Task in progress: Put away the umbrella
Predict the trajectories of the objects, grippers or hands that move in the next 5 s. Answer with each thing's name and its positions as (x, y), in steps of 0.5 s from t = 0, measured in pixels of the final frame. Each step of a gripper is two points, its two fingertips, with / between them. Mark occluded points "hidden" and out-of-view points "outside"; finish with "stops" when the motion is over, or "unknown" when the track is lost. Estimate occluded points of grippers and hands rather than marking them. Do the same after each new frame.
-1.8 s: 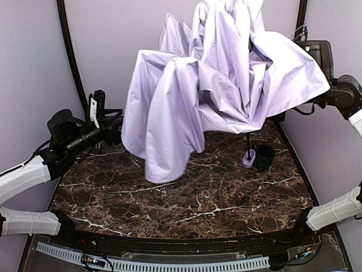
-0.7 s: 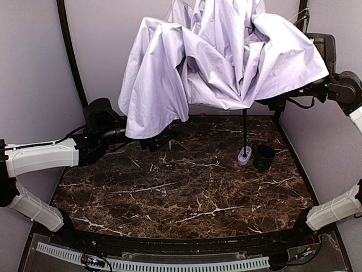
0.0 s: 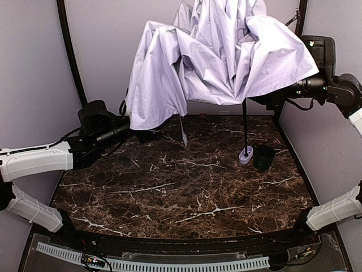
lavender folding umbrella: (217, 66) (214, 64) (216, 75) (232, 114) (225, 160) (207, 180) (192, 193) (193, 192) (195, 187) (199, 176) (198, 173)
left gripper: (165, 112)/(171, 126) (179, 112)/(189, 127) (181, 110)/(185, 116) (168, 136)/(168, 142) (164, 135)/(163, 138) (164, 126)/(163, 130) (169, 122)/(168, 125) (177, 122)/(176, 125) (180, 111)/(179, 115) (177, 93)/(176, 97) (177, 99)/(176, 102)
right gripper: (243, 95)/(243, 101) (238, 92)/(239, 98) (240, 100)/(241, 105) (260, 124)/(260, 130) (250, 140)/(250, 150) (229, 166)/(229, 188) (220, 173)/(216, 205) (230, 132)/(218, 165) (218, 116)/(204, 138) (221, 141)/(214, 157) (218, 173)/(228, 182)

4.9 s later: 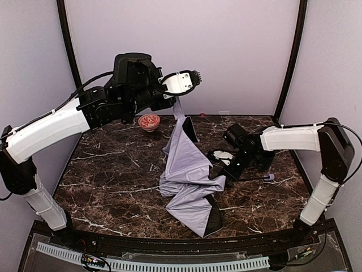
lavender folding umbrella: (198, 176) (198, 158) (223, 118) (227, 101) (225, 99) (207, 110) (206, 96) (207, 95) (211, 91) (206, 114) (191, 171)
left gripper: (177, 99)/(176, 103) (174, 97)/(173, 101) (171, 127)/(169, 134) (180, 155)/(175, 165) (171, 149)/(171, 176) (187, 160)/(190, 181) (194, 163)/(195, 185) (199, 176)/(200, 186) (196, 186)/(196, 189) (177, 179)/(176, 182) (170, 164)/(169, 168)
right gripper: (218, 173)/(228, 182) (222, 172)/(225, 177) (244, 138)/(247, 144) (249, 121)/(253, 127) (253, 112)/(257, 118) (240, 104)/(242, 109) (237, 99)/(238, 104) (237, 97)/(239, 102) (243, 93)/(244, 99) (245, 125)/(245, 130) (225, 178)/(227, 183)

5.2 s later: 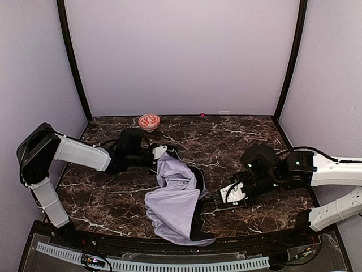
lavender folding umbrella: (184, 203) (181, 216) (181, 216) (184, 207) (184, 206) (184, 208) (186, 208) stops
left gripper: (173, 157)/(171, 160) (173, 160)/(171, 162) (177, 159)/(175, 162) (182, 145)/(180, 150) (174, 120)/(169, 135) (165, 121)/(160, 136) (175, 176)/(171, 201) (176, 208)/(170, 225) (178, 204)/(172, 222) (171, 189)/(168, 206) (161, 173)/(164, 186)
right gripper: (212, 203)/(214, 208) (200, 218)/(202, 222) (198, 218)/(200, 223) (200, 212)/(201, 216) (200, 212)/(201, 216) (200, 212)/(201, 216) (200, 208)/(202, 215) (196, 194)/(201, 206) (190, 169)/(191, 184) (182, 167)/(180, 176) (171, 168)/(170, 172)

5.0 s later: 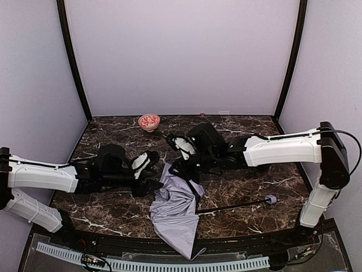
lavender folding umbrella: (188, 207) (191, 204) (202, 198) (206, 196) (206, 196) (205, 197) (205, 197) (205, 197) (207, 196) (210, 196) (215, 193)
left gripper: (161, 172)/(164, 185) (166, 185)/(166, 190) (170, 185)/(169, 189) (178, 181)/(177, 192) (181, 175)/(181, 184) (185, 169)/(185, 176) (185, 170)/(185, 176) (186, 168)/(185, 172) (184, 172)/(184, 175) (183, 174)/(183, 177) (186, 177)/(186, 180)
right gripper: (171, 168)/(170, 172) (180, 165)/(179, 168) (204, 159)/(204, 163) (199, 162)/(199, 165) (199, 163)/(199, 166) (199, 164)/(199, 167) (199, 164)/(199, 167) (199, 164)/(199, 167) (205, 165)/(204, 169) (212, 167)/(211, 170) (210, 165)/(209, 168)

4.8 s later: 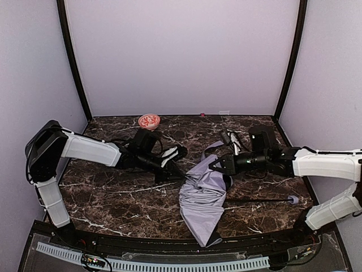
left gripper: (187, 176)/(186, 178) (186, 180)/(186, 183) (186, 181)/(184, 187) (197, 179)/(194, 196) (211, 228)/(204, 235) (219, 208)/(215, 225) (212, 183)/(210, 188) (199, 178)/(196, 183) (193, 180)/(189, 186) stops
right gripper: (209, 165)/(209, 168) (211, 165)/(210, 169) (213, 171)/(214, 176) (213, 171)/(214, 175) (213, 171)/(214, 175) (213, 171)/(214, 175) (209, 175)/(211, 179) (206, 180)/(209, 185) (207, 175)/(207, 182) (202, 178)/(200, 188) (199, 179)/(196, 189)

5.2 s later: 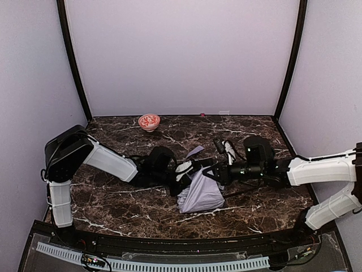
lavender folding umbrella: (210, 185) (211, 184) (209, 183) (209, 183) (209, 183) (209, 182) (208, 181) (208, 181) (207, 180) (204, 180) (200, 184)
left gripper: (194, 179)/(190, 186) (192, 175)/(190, 181) (187, 163)/(189, 170) (199, 185)/(197, 188) (199, 182)/(197, 186) (199, 183)/(196, 186) (198, 183)/(196, 186) (198, 182)/(195, 186) (197, 181)/(195, 186) (190, 175)/(191, 183) (165, 152)/(169, 165)
right gripper: (204, 171)/(203, 174) (205, 178)/(205, 182) (203, 178)/(203, 182) (203, 178)/(203, 182) (203, 176)/(203, 180) (209, 158)/(211, 165) (205, 190)/(195, 211) (202, 191)/(193, 211) (199, 191)/(191, 209) (194, 189)/(187, 206) (182, 187)/(182, 204)

